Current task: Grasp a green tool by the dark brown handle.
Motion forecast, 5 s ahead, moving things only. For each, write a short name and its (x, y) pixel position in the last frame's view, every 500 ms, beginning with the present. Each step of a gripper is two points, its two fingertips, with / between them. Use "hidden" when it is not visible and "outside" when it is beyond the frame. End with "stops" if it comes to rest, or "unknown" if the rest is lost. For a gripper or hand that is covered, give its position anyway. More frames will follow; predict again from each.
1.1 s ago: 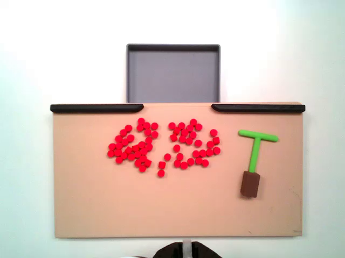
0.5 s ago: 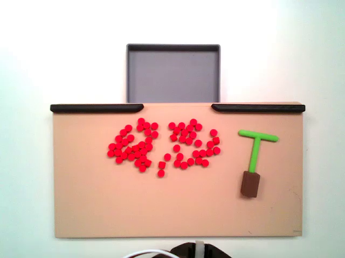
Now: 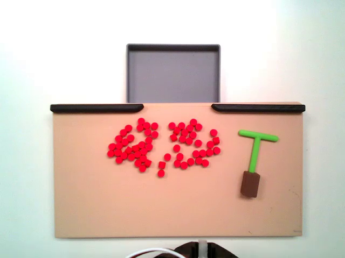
robot gripper: (201, 241)/(205, 241) (222, 234)/(226, 234) (241, 213)/(247, 214) (251, 194)/(266, 196) (236, 186)/(271, 189) (233, 183)/(272, 186) (236, 181)/(272, 185) (236, 180)/(269, 183) (236, 178)/(265, 181) (239, 179)/(264, 182) (243, 180)/(262, 182)

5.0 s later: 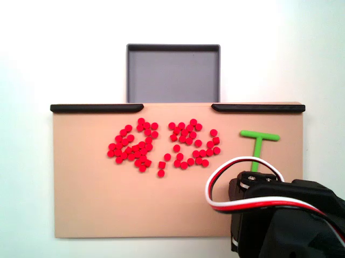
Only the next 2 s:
green T-shaped tool with brown handle: (256, 163) (225, 186) (185, 201) (164, 200) (164, 198)
robot gripper: (243, 180)/(262, 182) (213, 206)/(233, 208) (175, 223)/(193, 224) (156, 221)/(174, 221) (157, 220)/(175, 218)

